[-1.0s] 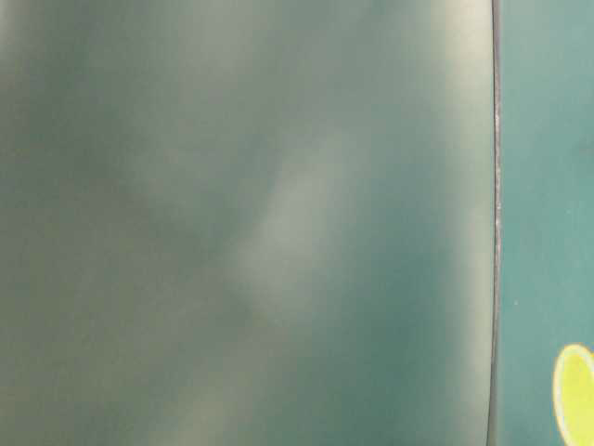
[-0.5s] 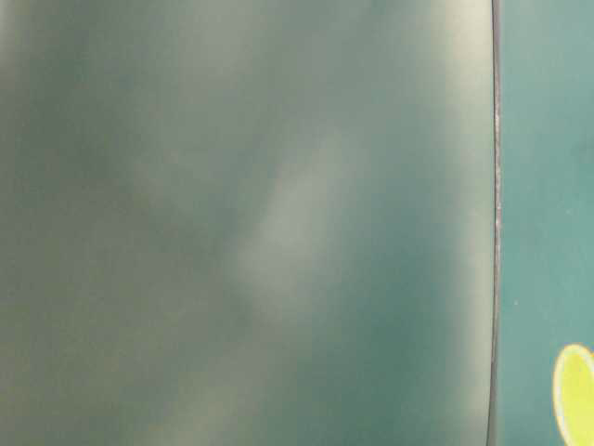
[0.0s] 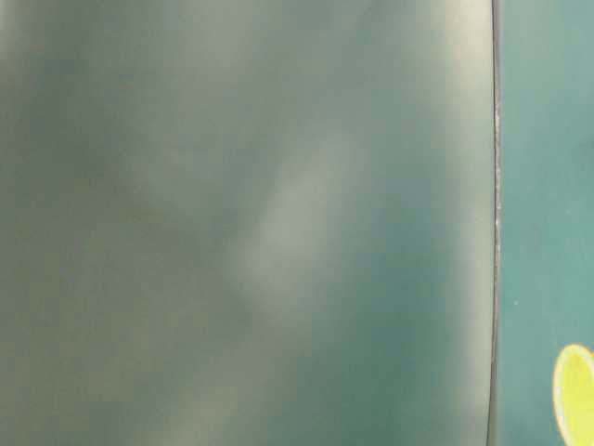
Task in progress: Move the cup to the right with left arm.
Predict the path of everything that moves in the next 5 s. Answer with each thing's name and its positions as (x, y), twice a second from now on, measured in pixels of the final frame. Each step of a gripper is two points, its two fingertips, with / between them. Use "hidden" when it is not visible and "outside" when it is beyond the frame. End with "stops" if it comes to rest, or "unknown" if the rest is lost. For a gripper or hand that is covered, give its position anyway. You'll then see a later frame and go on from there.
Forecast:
yellow-orange plastic cup: (577, 397) (577, 397) (577, 397) (577, 396) (578, 393) (579, 389) (578, 384) (570, 354) (560, 300) (550, 243) (540, 174)
black and white gripper: outside outside outside outside (592, 417)/(592, 388) (592, 392)/(592, 375) (592, 380)/(592, 367) (592, 347)/(586, 338) (592, 291)/(567, 286) (591, 230)/(548, 232) (572, 155)/(530, 168)

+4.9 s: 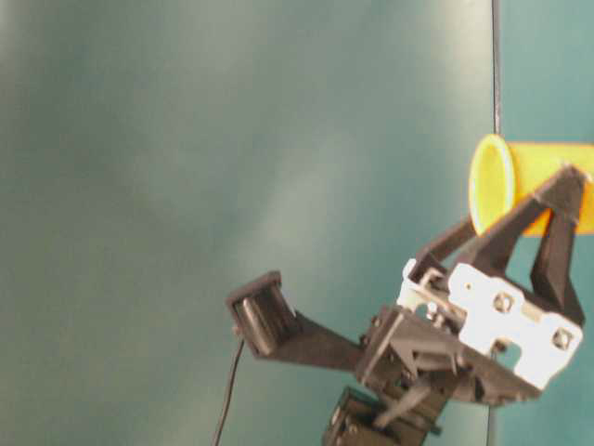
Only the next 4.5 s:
yellow-orange plastic cup: (542, 188) (530, 110) (522, 27) (508, 2) hidden hidden hidden hidden hidden hidden
black and white gripper: (575, 170)/(532, 180) (558, 83)/(519, 107) (550, 0)/(511, 26) (553, 0)/(512, 0) outside outside outside outside outside outside

